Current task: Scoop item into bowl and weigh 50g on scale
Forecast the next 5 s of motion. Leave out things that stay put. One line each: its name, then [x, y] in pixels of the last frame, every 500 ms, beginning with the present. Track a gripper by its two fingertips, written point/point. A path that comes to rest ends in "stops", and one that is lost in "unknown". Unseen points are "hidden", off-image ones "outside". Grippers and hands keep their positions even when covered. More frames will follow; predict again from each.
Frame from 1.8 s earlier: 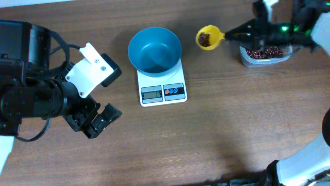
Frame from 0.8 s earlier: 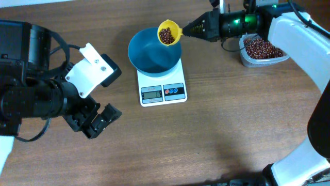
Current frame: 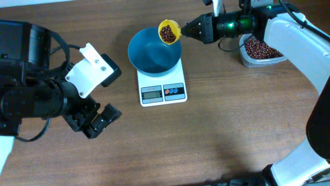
yellow scoop: [171, 32] [170, 31] [169, 31] [168, 30] [167, 29] [165, 27] [165, 27] stops

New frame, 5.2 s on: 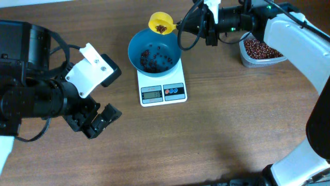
yellow scoop: [163, 24] [163, 24] [163, 20] [163, 19] [163, 20] [176, 7] [208, 9] [249, 23] [291, 37] [281, 40] [277, 36]
robot's right gripper: [177, 26]/[177, 26] [177, 26]/[177, 26] [178, 23]/[178, 23] [178, 22]/[178, 22] [177, 23]/[177, 23] [182, 18]/[182, 18] outside outside [303, 31]/[304, 31] [285, 40]/[285, 40] [281, 36]/[281, 36]

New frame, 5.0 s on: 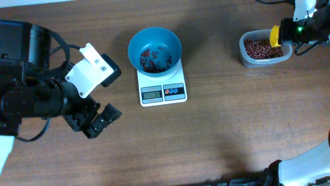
yellow scoop: [277, 36] [275, 40] [272, 41] [268, 42] [265, 43] [262, 42] [259, 40] [250, 30] [241, 21] [202, 26] [162, 32]
robot's right gripper: [281, 36]/[281, 36] [279, 40]/[279, 40] [264, 43]/[264, 43] [254, 44]/[254, 44] [273, 42]/[273, 42] [271, 41]/[271, 41] [268, 39]/[268, 39] [262, 34]/[262, 34] [250, 21]/[250, 21] [188, 24]/[189, 24] [175, 31]/[175, 31]

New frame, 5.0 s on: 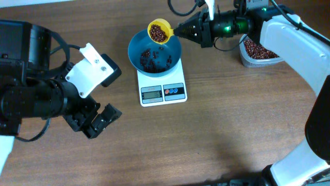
yellow scoop: [162, 32] [164, 30] [166, 29] [167, 28] [167, 26] [163, 27] [164, 26] [164, 24] [161, 22] [160, 20] [172, 3]
robot's right gripper: [175, 31]/[175, 31] [177, 30]/[177, 30] [178, 30]/[178, 30] [179, 29]/[179, 29] [180, 29]/[180, 29] [176, 29]/[176, 28] [178, 27]/[179, 27] [178, 24]/[178, 24] [175, 24]/[175, 24] [175, 23]/[175, 23] outside

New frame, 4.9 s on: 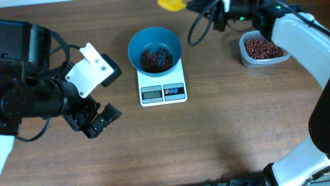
yellow scoop: [172, 3] hidden [291, 22] [283, 29] [276, 35] [268, 42] [223, 24] [183, 12] [164, 20] [162, 17] [160, 14]
robot's right gripper: [192, 2]/[192, 1] outside [296, 29]/[296, 29] [275, 45]/[275, 45] [255, 46]/[255, 46] [276, 41]/[276, 41] [261, 23]/[261, 23] [188, 16]/[188, 16] [177, 20]/[177, 20] [176, 18]/[176, 18] [176, 16]/[176, 16]

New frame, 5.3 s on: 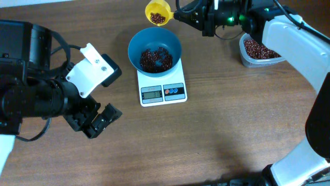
yellow scoop: [160, 13] [158, 14] [157, 12] [157, 12] [158, 12] [158, 12] [157, 11] [157, 9] [156, 7] stops
robot's right gripper: [174, 14]/[174, 14] [174, 17]/[174, 16] [173, 13]/[173, 13] [175, 12]/[175, 11] [174, 13]/[174, 13] [174, 13]/[174, 13] [174, 14]/[174, 14] [173, 9]/[173, 9] [174, 8]/[174, 8] [174, 4]/[174, 4] [176, 7]/[176, 7]

